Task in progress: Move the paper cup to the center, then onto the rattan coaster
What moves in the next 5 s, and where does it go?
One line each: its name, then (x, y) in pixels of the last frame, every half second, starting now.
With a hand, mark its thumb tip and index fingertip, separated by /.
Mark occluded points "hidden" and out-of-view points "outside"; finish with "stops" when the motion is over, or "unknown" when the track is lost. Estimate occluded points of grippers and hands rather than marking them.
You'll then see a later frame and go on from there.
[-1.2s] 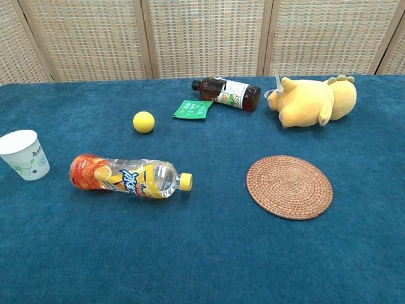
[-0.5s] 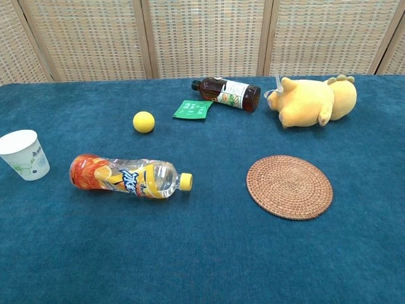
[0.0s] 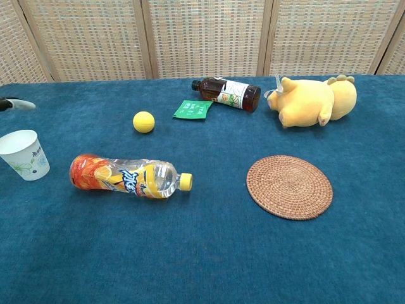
white paper cup: (25, 155) (22, 156) (28, 125) (118, 94) (158, 121) (166, 131) (170, 136) stops
left robot hand: (0, 165)/(35, 106) (34, 169)/(63, 111) (43, 136)/(58, 110) (135, 105)/(147, 80) (174, 133)/(185, 111) (159, 121)/(178, 83) (140, 105)/(167, 50) outside outside outside outside
right robot hand: outside outside outside outside outside outside outside outside (337, 117)/(304, 58) (207, 132)/(166, 85) (163, 150)/(139, 121)

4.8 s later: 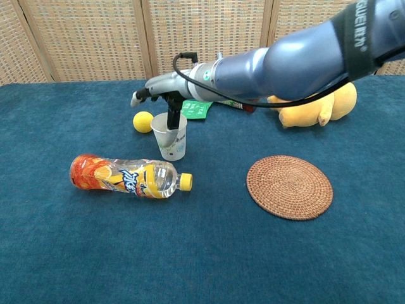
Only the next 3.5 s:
white paper cup: (170, 136) (173, 134) (197, 126) (250, 127) (304, 154) (299, 163) (294, 167) (294, 167)
right robot hand: (164, 146)/(132, 106) (163, 152)/(148, 134) (182, 140)/(171, 127) (232, 140)/(220, 128) (286, 166)/(273, 154) (283, 174)/(263, 156) (297, 171)/(250, 128) (347, 119)/(294, 54)

